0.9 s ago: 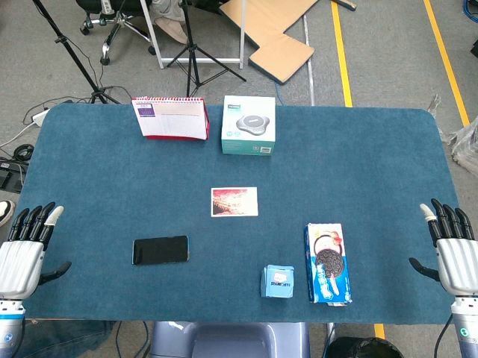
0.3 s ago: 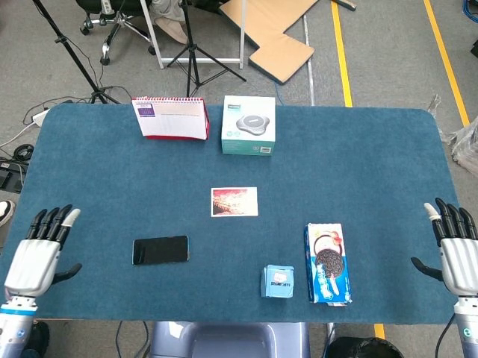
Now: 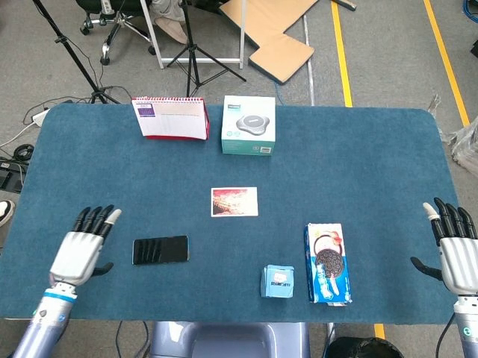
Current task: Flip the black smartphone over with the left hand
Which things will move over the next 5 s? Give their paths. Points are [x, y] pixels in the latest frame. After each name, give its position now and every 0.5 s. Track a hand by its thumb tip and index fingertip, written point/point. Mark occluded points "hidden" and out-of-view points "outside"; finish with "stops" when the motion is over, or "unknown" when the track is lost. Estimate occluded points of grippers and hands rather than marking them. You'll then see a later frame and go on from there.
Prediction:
black smartphone with light blue back: [161, 250] [161, 250] [161, 250] [161, 250] [157, 253] [165, 241] [182, 241] [182, 243] [173, 245] [157, 241] [147, 241]
left hand: [112, 264]/[119, 211] [164, 271]/[178, 227] [172, 268]/[183, 227] [173, 265]/[186, 232] [171, 267]/[182, 236] [183, 257]/[188, 223] [186, 250]/[188, 214] [179, 246]/[183, 212] [174, 247]/[179, 215] [159, 243]/[163, 208] [133, 233]/[131, 192]

